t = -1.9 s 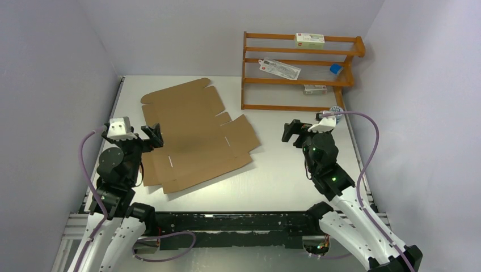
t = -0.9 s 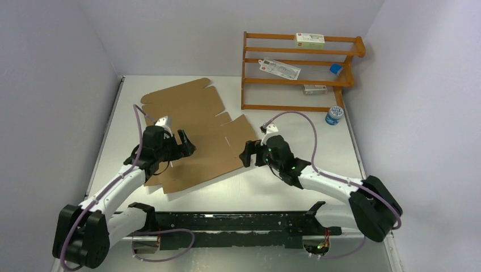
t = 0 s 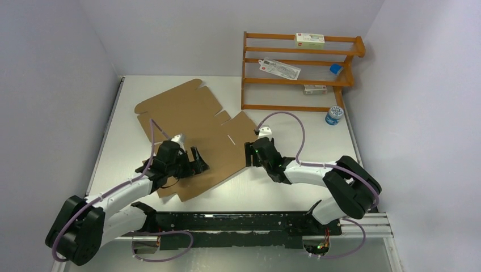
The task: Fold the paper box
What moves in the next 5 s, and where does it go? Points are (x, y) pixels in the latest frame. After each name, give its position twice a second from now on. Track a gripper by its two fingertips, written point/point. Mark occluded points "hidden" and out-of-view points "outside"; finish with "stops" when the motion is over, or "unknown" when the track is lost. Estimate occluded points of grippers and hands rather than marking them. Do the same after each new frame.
brown cardboard box blank: (193, 140) (189, 138) (185, 136) (185, 135) (191, 129) (206, 132) (209, 142) (208, 144) (206, 145) (208, 143) (210, 141)
robot's left gripper: (192, 171)/(208, 166) (170, 161)/(186, 149) (154, 149)/(168, 134) (161, 170)/(174, 155) (160, 163)/(171, 146) (161, 148)/(173, 133) (160, 136)/(175, 122) (167, 163)/(182, 150) (166, 165)/(181, 152) (158, 160)/(170, 144) (159, 145)/(172, 131)
robot's right gripper: (246, 156)/(261, 153) (228, 176)/(241, 168) (227, 152)/(242, 146) (227, 143)/(237, 141) (228, 143)/(229, 143) (220, 182)/(224, 180) (242, 155)/(256, 149) (258, 116)/(275, 115) (261, 118)/(273, 120) (264, 132)/(264, 132) (256, 165)/(259, 165)

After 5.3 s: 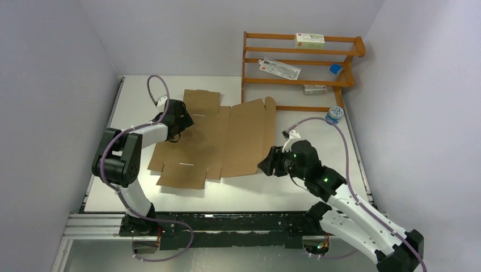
brown cardboard box blank: (211, 140) (217, 138) (217, 140) (222, 146) (225, 152) (224, 155) (223, 165) (236, 169) (239, 171) stops
robot's left gripper: (172, 131)/(188, 122) (168, 144)/(185, 133) (172, 160)/(188, 150) (173, 145)/(190, 136) (169, 129)/(187, 119) (170, 162)/(186, 152) (168, 152)/(185, 143) (187, 147)/(206, 142) (192, 142)/(211, 138) (199, 142)/(217, 140) (189, 130)/(206, 124)
robot's right gripper: (258, 165)/(268, 163) (262, 128)/(282, 126) (246, 146)/(264, 139) (232, 197)/(247, 184) (229, 160)/(247, 149) (259, 138)/(276, 136) (253, 168)/(270, 163) (255, 166)/(274, 164) (264, 134)/(282, 136) (263, 147)/(279, 149) (255, 137)/(273, 135)

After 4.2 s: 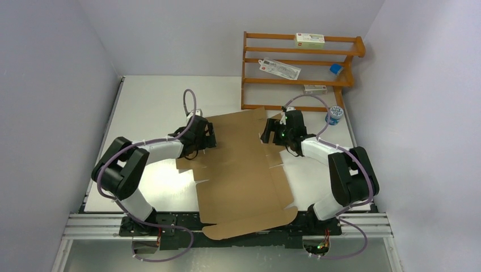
robot's left gripper: (196, 145)/(214, 142) (201, 141)/(218, 138) (193, 129)/(207, 124) (198, 126)/(208, 123) (206, 124)/(212, 123) (206, 124)/(215, 124) (187, 155)/(200, 152) (187, 167)/(200, 164) (195, 169)/(203, 167) (204, 166)/(210, 165) (201, 149)/(211, 147)
robot's right gripper: (262, 137)/(278, 139) (264, 151)/(281, 152) (239, 145)/(256, 140) (235, 154)/(250, 149) (233, 153)/(247, 147) (232, 153)/(247, 147) (232, 152)/(247, 146) (230, 156)/(245, 149) (230, 157)/(244, 150) (226, 158)/(241, 151) (226, 159)/(241, 152)

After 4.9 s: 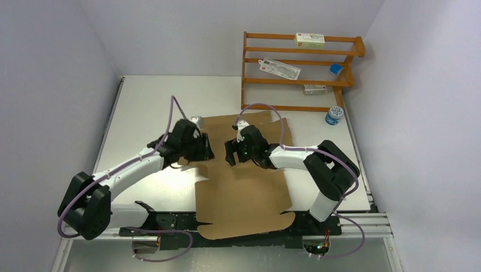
brown cardboard box blank: (239, 173) (239, 173) (237, 174) (233, 176) (229, 177) (225, 176) (222, 172) (224, 165) (226, 165) (228, 164) (230, 164)
robot's left gripper: (203, 157)/(213, 156) (193, 121)/(203, 119) (190, 121)/(198, 120) (201, 119)/(201, 119) (210, 117)/(210, 117) (210, 114)/(210, 114) (210, 112)/(211, 113) (198, 103)/(205, 104) (188, 101)/(197, 104) (194, 112)/(200, 114) (199, 113)/(199, 113)
robot's right gripper: (226, 159)/(241, 152) (226, 154)/(241, 146) (227, 150)/(242, 142) (231, 131)/(246, 123) (235, 121)/(246, 110) (238, 130)/(244, 122) (244, 125)/(245, 124) (250, 118)/(250, 118) stops

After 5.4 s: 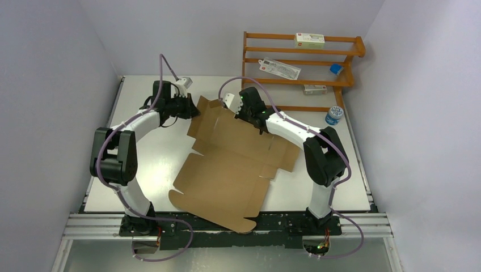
brown cardboard box blank: (232, 163) (236, 163) (240, 164) (242, 165) (243, 165) (244, 165) (244, 167) (243, 169) (238, 169) (237, 165) (239, 163)
robot's left gripper: (201, 114)/(201, 114) (212, 116)/(213, 116) (214, 120)/(214, 120) (211, 126)/(211, 126) (210, 137)/(211, 138) (208, 148)/(209, 148) (208, 148)/(208, 148) (207, 148)/(207, 148) (205, 146)/(205, 146) (203, 143)/(203, 143) (202, 143)/(203, 143)
robot's right gripper: (250, 113)/(250, 113) (253, 114)/(253, 114) (253, 112)/(253, 112) (250, 110)/(250, 110) (248, 117)/(248, 117) (246, 124)/(247, 123) (252, 129)/(255, 124) (259, 135)/(263, 127) (264, 140)/(267, 133) (252, 137)/(258, 125) (258, 133)/(259, 131)

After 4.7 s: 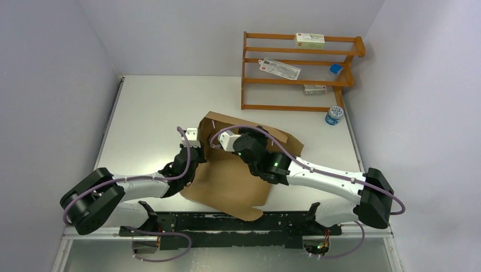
robot's left gripper: (202, 143)/(202, 143) (203, 144)/(204, 144) (205, 146)/(211, 149) (194, 124)/(205, 127) (173, 109)/(184, 110) (179, 108)/(188, 110) (194, 123)/(199, 126) (206, 136)/(211, 140) (209, 138)/(215, 143) (212, 133)/(218, 138) (214, 131)/(219, 133)
robot's right gripper: (255, 136)/(259, 126) (262, 133)/(262, 133) (265, 131)/(265, 131) (266, 132)/(266, 131) (266, 132)/(266, 132) (265, 132)/(265, 131) (264, 132)/(264, 132) (265, 133)/(265, 133) (264, 135)/(264, 135) (262, 137)/(262, 136) (261, 137)/(261, 137)

